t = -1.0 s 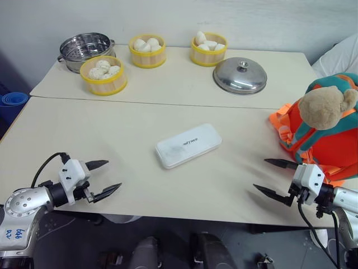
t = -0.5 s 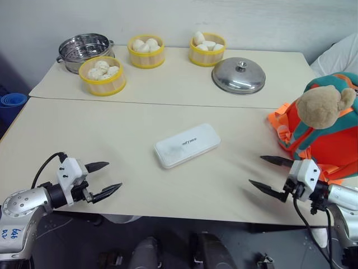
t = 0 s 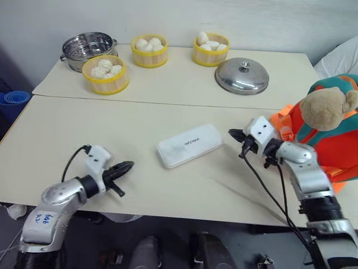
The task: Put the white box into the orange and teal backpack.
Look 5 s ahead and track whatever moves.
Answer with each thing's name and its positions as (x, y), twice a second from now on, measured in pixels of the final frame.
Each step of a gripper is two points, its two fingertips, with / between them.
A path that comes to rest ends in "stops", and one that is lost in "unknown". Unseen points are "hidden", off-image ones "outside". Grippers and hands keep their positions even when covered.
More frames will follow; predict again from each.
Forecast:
white box: (188, 146) (188, 147) (189, 156) (192, 170) (192, 170) (190, 167) (186, 168) (181, 170) (168, 165) (154, 152) (114, 124)
orange and teal backpack: (330, 129) (330, 129) (330, 129) (330, 129) (330, 129) (330, 129) (330, 129) (328, 124) (324, 123) (290, 121) (252, 130)
tan plush zipper charm: (324, 107) (324, 107) (324, 107) (324, 107) (324, 107) (324, 107) (324, 107) (312, 95) (307, 95) (260, 89) (265, 114)
left gripper: (133, 162)/(134, 164) (147, 155)/(148, 157) (151, 162)/(153, 165) (146, 173)/(149, 177) (159, 161)/(152, 168) (181, 162)/(172, 168) (172, 170)/(166, 170) (168, 174)/(163, 171) (158, 170)/(154, 166) (146, 157)/(142, 155) (106, 132)/(101, 131)
right gripper: (228, 132)/(229, 130) (218, 140)/(220, 137) (226, 157)/(227, 154) (240, 176)/(241, 174) (228, 173)/(229, 170) (224, 173)/(225, 170) (255, 183)/(272, 169) (274, 139)/(296, 130) (274, 126)/(281, 125) (224, 124)/(229, 123) (228, 170)/(230, 167)

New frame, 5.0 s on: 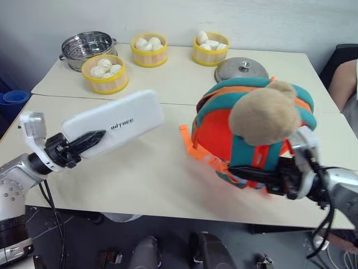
white box: (114, 124) (160, 117) (192, 113) hidden hidden hidden hidden hidden hidden hidden hidden
orange and teal backpack: (252, 130) (259, 132) (263, 134) (260, 133) (258, 125) (255, 125) (253, 127) (249, 129) (249, 129) (249, 128) (252, 127)
tan plush zipper charm: (265, 114) (283, 123) (292, 130) (284, 130) (272, 120) (270, 121) (244, 102) (200, 68) (173, 96) (182, 124) (185, 120)
left gripper: (106, 132)/(101, 131) (148, 124)/(143, 121) (188, 119)/(183, 114) (239, 113)/(235, 107) (186, 130)/(191, 104) (251, 134)/(262, 91) (237, 106)/(243, 79) (191, 59)/(188, 50) (166, 90)/(164, 86) (175, 123)/(173, 118) (136, 173)/(128, 147)
right gripper: (228, 170)/(230, 167) (238, 171)/(241, 168) (243, 171)/(245, 168) (237, 170)/(239, 167) (228, 156)/(231, 154) (224, 158)/(226, 156) (228, 159)/(230, 157) (235, 159)/(238, 156) (241, 154)/(244, 152) (243, 150)/(246, 147) (269, 184)/(282, 158)

